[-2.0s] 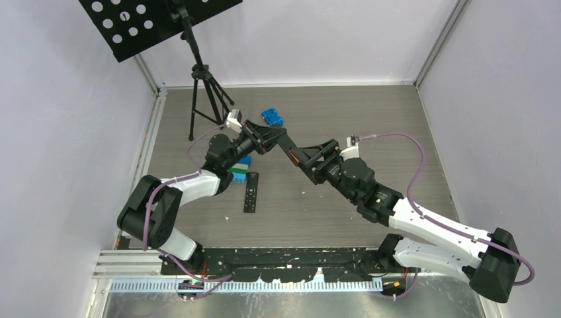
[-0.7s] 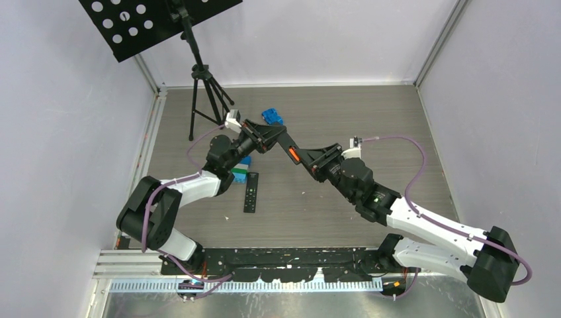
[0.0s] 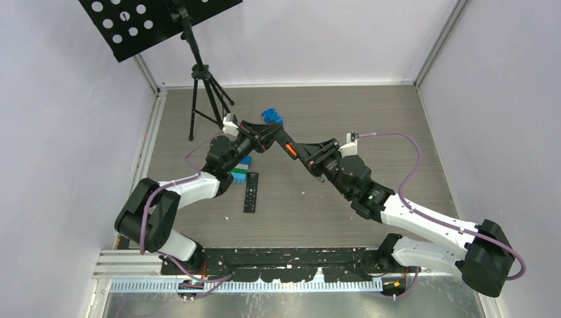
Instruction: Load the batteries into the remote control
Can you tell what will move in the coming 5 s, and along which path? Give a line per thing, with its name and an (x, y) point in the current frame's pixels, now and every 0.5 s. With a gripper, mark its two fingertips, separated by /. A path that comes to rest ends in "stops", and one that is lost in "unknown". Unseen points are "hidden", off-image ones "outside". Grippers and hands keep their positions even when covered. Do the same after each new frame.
black remote with battery compartment: (287, 144) (290, 148) (291, 149) (291, 151) (289, 155) (287, 158) (285, 162) (283, 165) (274, 164) (263, 163) (262, 167)
robot's left gripper: (283, 127)/(282, 124) (288, 132)/(287, 130) (288, 133)/(288, 131) (289, 134)/(288, 131) (289, 136)/(288, 134) (292, 141)/(293, 140) (293, 146)/(293, 146) (289, 148)/(288, 148) (284, 149)/(284, 149) (260, 149)/(262, 148) (262, 153)/(264, 153)
robot's right gripper: (293, 145)/(295, 149) (290, 145)/(292, 151) (299, 143)/(302, 153) (298, 154)/(300, 157) (297, 155)/(303, 162) (288, 165)/(298, 164) (277, 173)/(279, 172) (276, 177)/(276, 176) (274, 177)/(281, 171) (319, 152)/(339, 157) (340, 173)/(362, 180)

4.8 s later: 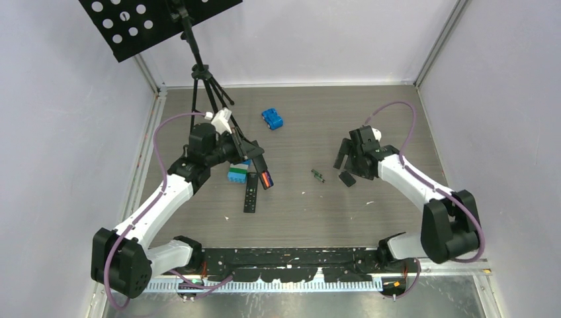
black remote with battery compartment: (261, 165) (262, 169) (263, 169) (264, 170) (264, 170) (264, 170) (267, 172) (276, 175) (285, 180) (290, 177) (280, 180)
small black battery cover: (347, 178) (347, 178) (347, 178) (347, 178) (344, 178) (341, 178) (339, 177) hidden hidden (278, 188) (268, 191)
robot's left gripper: (261, 151)/(263, 150) (263, 153)/(265, 153) (265, 154)/(266, 153) (265, 155)/(266, 154) (265, 155)/(266, 155) (265, 156)/(266, 155) (267, 155)/(269, 154) (278, 161)/(280, 161) (289, 169)/(290, 168) (294, 163)/(295, 161) (291, 163)/(292, 162)
robot's right gripper: (338, 167)/(359, 174) (338, 175)/(360, 181) (336, 177)/(357, 182) (335, 172)/(355, 177) (332, 182)/(347, 184) (333, 181)/(348, 184) (336, 180)/(346, 183) (327, 180)/(337, 181) (307, 192)/(316, 189) (296, 196)/(302, 194) (294, 195)/(304, 191)

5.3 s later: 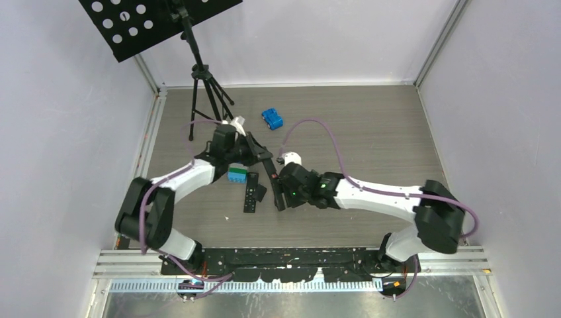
black remote with battery compartment: (273, 182) (240, 172) (225, 169) (227, 170) (222, 175) (223, 179) (220, 182) (228, 186) (256, 186) (277, 178) (279, 180)
robot's left gripper: (269, 156)/(271, 155) (217, 149)/(219, 147) (216, 154)/(219, 152) (219, 154)/(221, 153) (214, 157)/(217, 156) (218, 164)/(221, 163) (215, 166)/(218, 164) (217, 166)/(220, 165) (263, 173)/(265, 172) (279, 162)/(280, 162) (280, 163)/(282, 162)
robot's right gripper: (276, 202)/(293, 196) (250, 189)/(271, 184) (260, 190)/(278, 185) (269, 199)/(281, 193) (261, 206)/(277, 190) (266, 211)/(276, 195) (261, 214)/(268, 200) (266, 209)/(272, 201) (291, 203)/(299, 197) (294, 199)/(303, 193) (288, 198)/(297, 192)

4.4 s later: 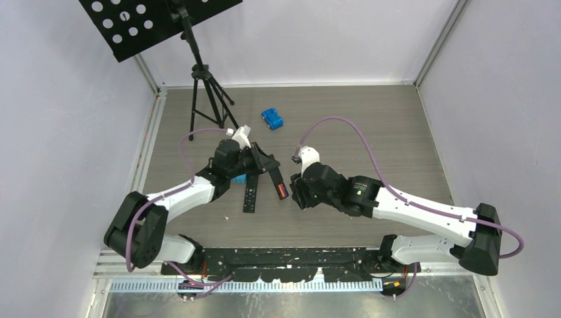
black remote with battery compartment: (276, 177) (279, 179) (281, 181) (281, 181) (280, 182) (278, 182) (277, 182) (279, 181) (281, 180) (283, 175) (286, 168)
robot's left gripper: (277, 164)/(279, 163) (280, 163)/(281, 162) (281, 165)/(283, 164) (281, 166)/(283, 165) (280, 168)/(282, 167) (279, 169)/(281, 168) (283, 168)/(284, 167) (284, 168)/(285, 167) (282, 166)/(284, 165) (283, 162)/(284, 161) (284, 152)/(285, 150)
robot's right gripper: (294, 196)/(304, 191) (291, 198)/(300, 193) (286, 198)/(295, 192) (284, 199)/(293, 193) (283, 200)/(292, 195) (282, 202)/(292, 197) (280, 205)/(292, 198) (276, 204)/(295, 193) (276, 200)/(299, 190) (288, 186)/(307, 190) (293, 176)/(300, 182)

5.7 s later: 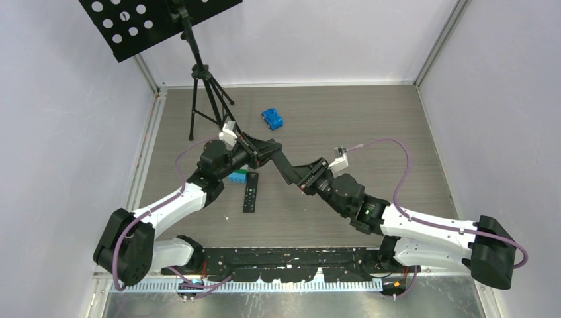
black remote with battery compartment: (282, 162) (282, 170) (282, 177) (290, 179) (314, 175) (339, 170) (353, 168) (349, 170) stops
small black battery cover: (289, 174) (285, 183) (282, 192) (289, 194) (314, 188) (340, 182) (355, 179) (350, 181) (350, 182) hidden hidden
slim black remote with buttons: (251, 192) (251, 192) (251, 192) (251, 192) (251, 192) (251, 192) (252, 192) (256, 191) (260, 191) (265, 190) (272, 188)
robot's left gripper: (282, 148)/(282, 146) (289, 155)/(290, 154) (294, 166)/(295, 166) (290, 165)/(294, 166) (245, 163)/(267, 158) (228, 188)/(253, 185) (227, 195)/(251, 191) (235, 195)/(257, 192) (241, 194)/(264, 193) (250, 194)/(269, 194) (261, 190)/(270, 190)
robot's right gripper: (284, 168)/(286, 170) (289, 169)/(299, 171) (279, 194)/(287, 188) (279, 185)/(280, 185) (324, 156)/(327, 156) (360, 170)/(363, 170) (356, 174)/(358, 174) (341, 175)/(354, 174) (331, 172)/(345, 172) (327, 177)/(340, 178) (324, 179)/(337, 181)

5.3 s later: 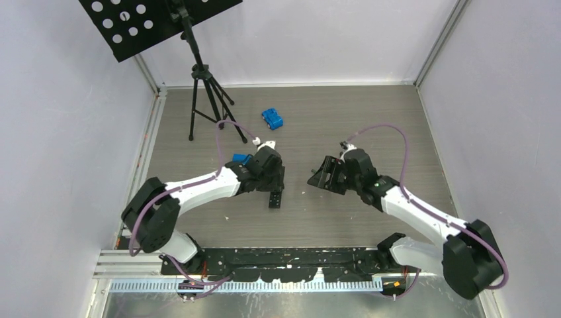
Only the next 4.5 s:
slim black remote with buttons: (276, 187) (295, 167) (307, 157) (305, 157) (298, 162) (296, 167) (297, 164) (303, 162) stops
robot's left gripper: (272, 186)/(282, 185) (297, 165)/(303, 163) (308, 157)/(312, 155) (304, 155)/(307, 153) (298, 163)/(300, 161) (297, 166)/(299, 164) (296, 165)/(300, 162) (288, 162)/(302, 166) (291, 172)/(300, 176) (295, 173)/(298, 174)
robot's right gripper: (309, 182)/(322, 186) (302, 174)/(309, 177) (296, 172)/(299, 173) (301, 173)/(305, 173) (306, 153)/(313, 158) (299, 142)/(304, 148) (295, 139)/(296, 144) (305, 146)/(308, 156) (305, 152)/(308, 162) (305, 153)/(309, 166)

